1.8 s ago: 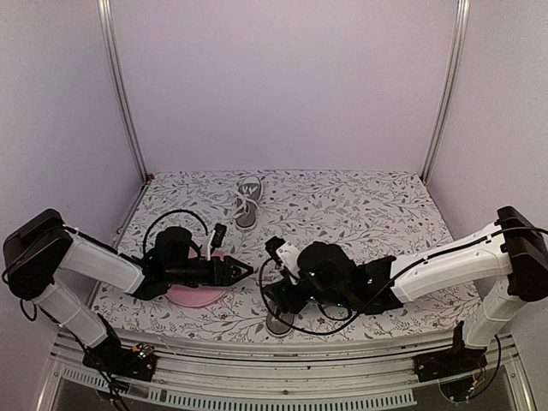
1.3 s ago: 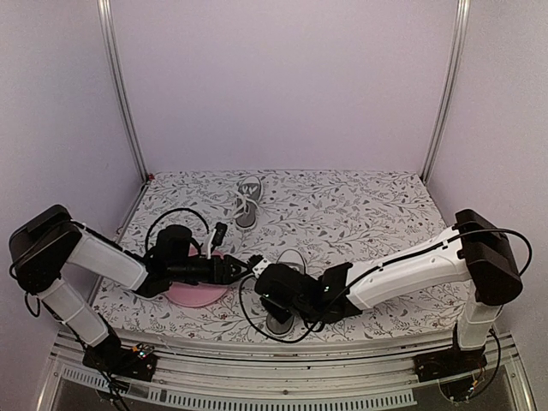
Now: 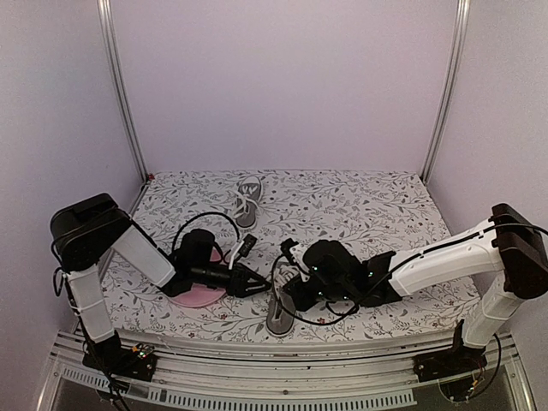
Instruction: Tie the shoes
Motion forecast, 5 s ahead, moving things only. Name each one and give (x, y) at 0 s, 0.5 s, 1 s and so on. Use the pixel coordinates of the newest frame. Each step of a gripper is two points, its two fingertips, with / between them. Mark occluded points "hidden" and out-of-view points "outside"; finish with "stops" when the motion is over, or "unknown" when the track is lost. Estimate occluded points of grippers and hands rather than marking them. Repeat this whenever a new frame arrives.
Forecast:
robot's left gripper: (265, 282)/(270, 287) (270, 279)/(270, 279) (265, 271)/(265, 271) (272, 265)/(272, 265) (277, 268)/(278, 269) (256, 268)/(266, 276) (264, 279)/(268, 285) (272, 278)/(277, 286) (274, 284)/(274, 284) stops
robot's right gripper: (285, 287)/(286, 286) (288, 288)/(289, 287) (293, 290)/(295, 290) (291, 283)/(292, 283) (284, 281)/(285, 280) (287, 280)/(288, 279) (287, 280)/(288, 280) (288, 279)/(289, 279) (283, 275)/(296, 271) (276, 276)/(286, 273) (274, 280)/(281, 277)

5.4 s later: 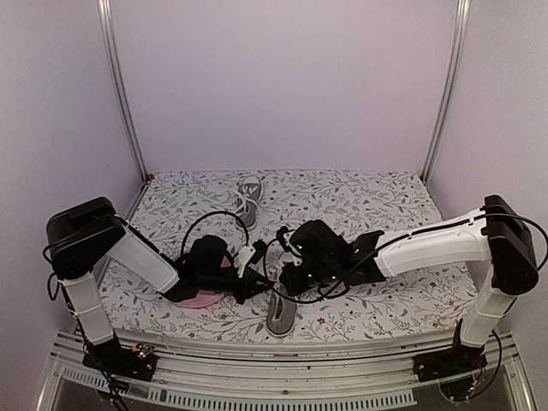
robot's left gripper: (272, 285)/(272, 286) (264, 290)/(265, 290) (261, 289)/(261, 289) (258, 301)/(261, 303) (249, 282)/(258, 293) (269, 274)/(277, 287) (276, 282)/(278, 285) (273, 280)/(273, 280) (269, 276)/(269, 277) (265, 276)/(265, 276) (263, 275)/(263, 275)
robot's right gripper: (281, 279)/(283, 279) (289, 283)/(290, 282) (293, 284)/(294, 284) (293, 288)/(295, 287) (299, 294)/(300, 294) (299, 293)/(300, 293) (299, 292)/(300, 292) (302, 293)/(303, 293) stops

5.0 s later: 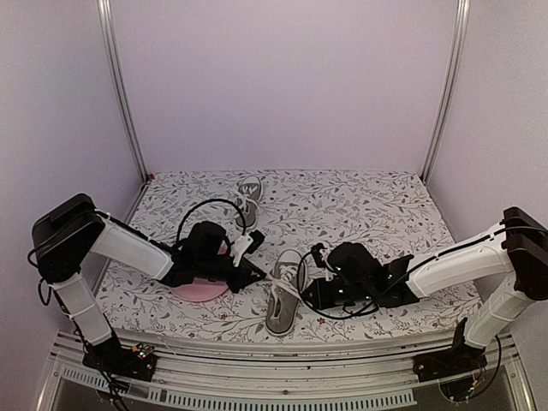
robot's left gripper: (263, 275)/(263, 275) (267, 266)/(270, 270) (252, 253)/(264, 263) (248, 260)/(259, 266) (252, 262)/(262, 267) (267, 279)/(269, 281) (273, 281)/(275, 283) (275, 282)/(277, 283) (273, 283)/(273, 283) (267, 284)/(267, 284) (264, 285)/(264, 285)
robot's right gripper: (304, 294)/(305, 294) (298, 287)/(314, 284) (273, 273)/(291, 266) (272, 279)/(285, 273) (276, 279)/(281, 276) stops

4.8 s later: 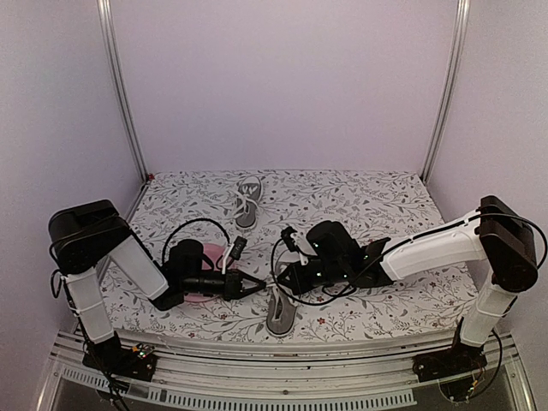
robot's left gripper: (264, 285)/(265, 285) (261, 288)/(261, 288) (254, 291)/(254, 291) (248, 292)/(248, 292) (241, 297)/(244, 298) (251, 269)/(260, 276) (269, 270)/(274, 276) (273, 275)/(276, 279) (276, 277)/(276, 277) stops
robot's right gripper: (280, 278)/(281, 278) (280, 279)/(281, 278) (280, 279)/(281, 278) (280, 279)/(281, 279) (279, 279)/(283, 278) (285, 278)/(297, 274) (288, 294)/(298, 291) (284, 292)/(292, 289) (287, 291)/(297, 287) (284, 284)/(292, 279) (283, 289)/(290, 285)

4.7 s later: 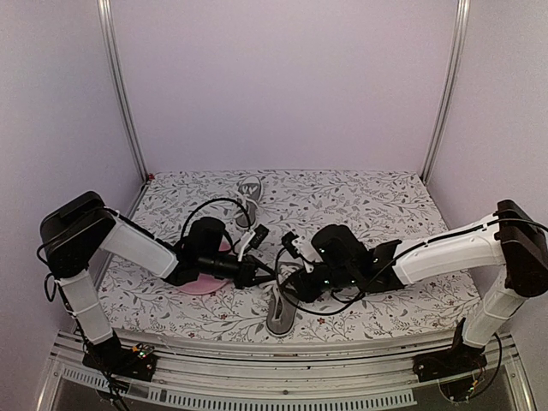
robot's left gripper: (277, 277)/(277, 277) (277, 277)/(277, 277) (271, 277)/(271, 277) (272, 276)/(276, 281) (275, 278)/(278, 285) (278, 278)/(281, 283) (279, 281)/(279, 281) (275, 282)/(275, 282) (270, 283)/(270, 284) (268, 282)/(268, 282) (263, 279)/(268, 283)
robot's right gripper: (282, 287)/(289, 282) (287, 288)/(289, 287) (293, 292)/(294, 291) (294, 291)/(295, 291) (293, 292)/(294, 291) (293, 292)/(294, 292) (293, 292)/(294, 292) (298, 296)/(299, 295) (299, 296)/(300, 296) (302, 300)/(303, 299) (301, 301)/(310, 295)

